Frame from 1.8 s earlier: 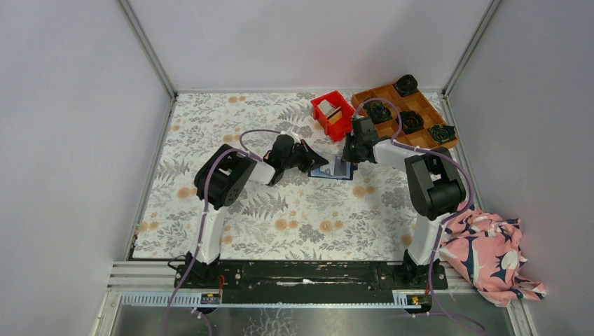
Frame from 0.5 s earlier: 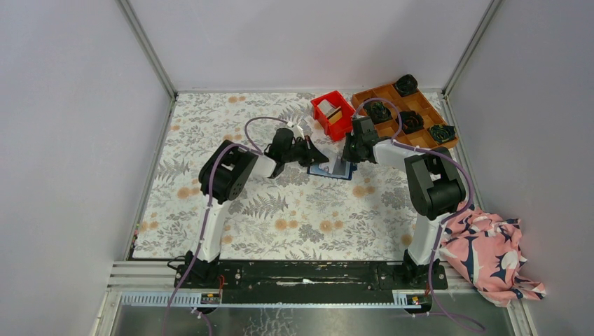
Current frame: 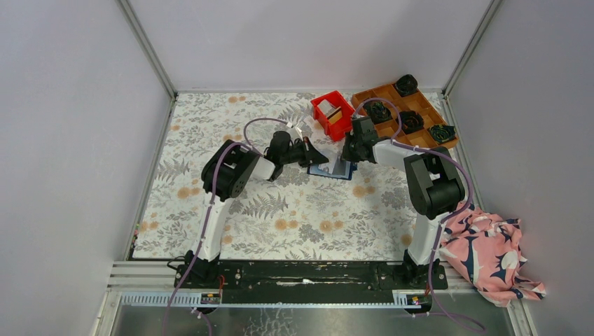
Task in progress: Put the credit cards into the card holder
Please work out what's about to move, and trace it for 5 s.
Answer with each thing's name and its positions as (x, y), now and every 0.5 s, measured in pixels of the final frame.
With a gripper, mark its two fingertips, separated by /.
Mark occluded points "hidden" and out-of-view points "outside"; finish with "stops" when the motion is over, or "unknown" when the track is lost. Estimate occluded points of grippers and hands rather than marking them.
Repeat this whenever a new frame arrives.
robot's left gripper: (327, 159)/(327, 159) (325, 157)/(325, 157) (329, 160)/(329, 160) (329, 161)/(329, 161) (329, 161)/(329, 161) (331, 163)/(331, 163) (334, 166)/(337, 163) (330, 170)/(335, 166) (328, 171)/(333, 167) stops
robot's right gripper: (342, 158)/(342, 158) (342, 158)/(342, 158) (342, 157)/(342, 157) (341, 157)/(341, 157) (341, 157)/(341, 157) (341, 157)/(341, 157) (342, 157)/(342, 157) (343, 159)/(344, 159) (341, 163)/(343, 163) (329, 154)/(331, 154) (322, 162)/(324, 162)

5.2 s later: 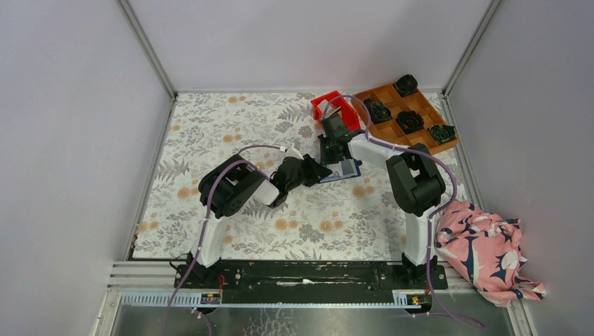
silver credit card: (336, 169) (337, 170) (340, 170) (344, 171) (346, 172) stops
robot's left gripper: (328, 173)/(331, 171) (329, 173)/(331, 171) (329, 173)/(331, 171) (329, 173)/(331, 172) (332, 173)/(332, 172) (332, 173)/(333, 173) (332, 173)/(332, 173) (334, 172)/(334, 172) (337, 171)/(337, 171) (339, 175)/(339, 175) (342, 178)/(342, 178)
robot's right gripper: (322, 163)/(323, 163) (325, 163)/(327, 163) (329, 163)/(331, 163) (334, 164)/(336, 164) (336, 166)/(338, 165) (338, 158)/(342, 157) (360, 170)/(364, 170) (366, 171)/(369, 171) stops

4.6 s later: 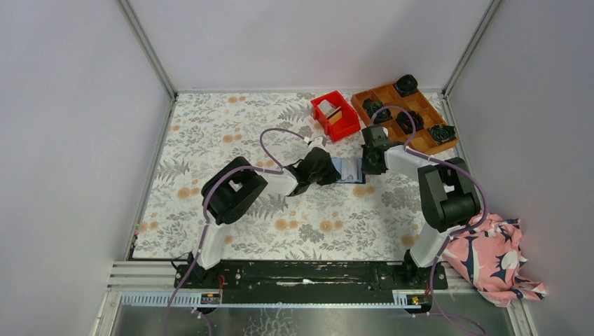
robot's left gripper: (340, 176)/(340, 176) (343, 177)/(343, 177) (340, 175)/(340, 175) (310, 143)/(315, 141) (307, 123)/(312, 119) (308, 115)/(314, 110) (312, 110)/(318, 106) stops
robot's right gripper: (366, 172)/(369, 172) (366, 172)/(369, 172) (364, 171)/(368, 172) (359, 140)/(367, 141) (339, 109)/(347, 110) (334, 109)/(341, 111) (332, 108)/(340, 110) (332, 111)/(338, 113) (332, 109)/(339, 111) (326, 88)/(334, 89) (324, 97)/(332, 97)

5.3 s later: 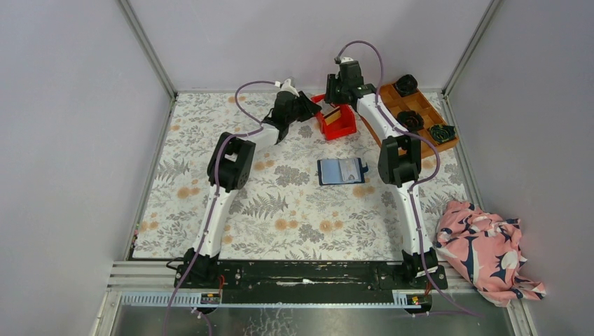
silver credit card: (328, 108) (328, 110) (329, 111) (329, 111) (329, 111) (331, 111) (333, 112) (339, 112) (337, 129) (334, 147) (331, 162)
gold credit card: (332, 117) (332, 120) (332, 121) (332, 122) (332, 122) (333, 122) (335, 129) stops
robot's left gripper: (314, 107)/(317, 106) (315, 112)/(317, 111) (315, 115)/(320, 112) (316, 116)/(321, 113) (316, 117)/(321, 114) (316, 115)/(321, 113) (315, 116)/(320, 113) (312, 110)/(317, 107) (319, 120)/(324, 120) (326, 141)/(328, 142) (328, 157)/(329, 158)
robot's right gripper: (325, 99)/(334, 99) (326, 105)/(334, 105) (325, 106)/(329, 106) (326, 107)/(329, 107) (326, 108)/(329, 108) (325, 106)/(327, 107) (332, 104)/(333, 104) (341, 104)/(341, 104) (343, 116)/(343, 116) (336, 151)/(336, 151) (333, 155)/(333, 155)

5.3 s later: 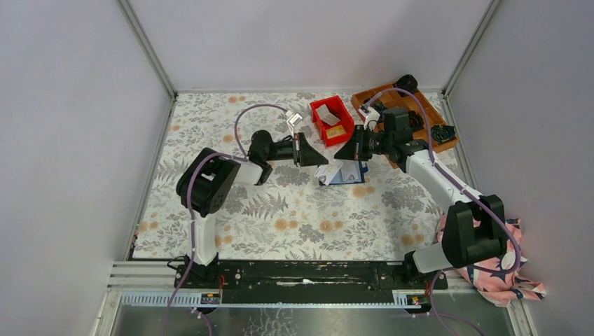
silver credit card: (329, 172) (327, 172) (325, 170) (328, 169) (330, 171) (336, 172) (345, 174) stops
robot's left gripper: (329, 160)/(329, 160) (322, 164)/(322, 164) (321, 156)/(321, 156) (324, 152)/(324, 152) (323, 155)/(324, 153) (317, 161)/(320, 159) (316, 164)/(319, 163) stops
robot's right gripper: (336, 155)/(336, 155) (338, 154)/(344, 155) (337, 161)/(343, 162) (333, 158)/(335, 159) (329, 160)/(329, 160) (339, 158)/(339, 158) (345, 169)/(345, 169) (344, 168)/(344, 168) stops

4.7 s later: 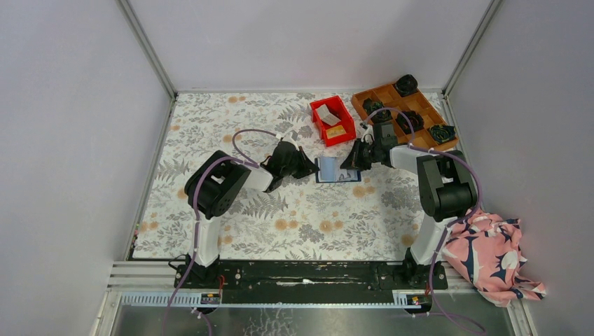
silver credit card: (344, 174) (343, 173) (341, 173) (340, 173) (339, 173) (336, 174) (336, 174) (335, 174) (334, 174) (329, 172) (326, 172)

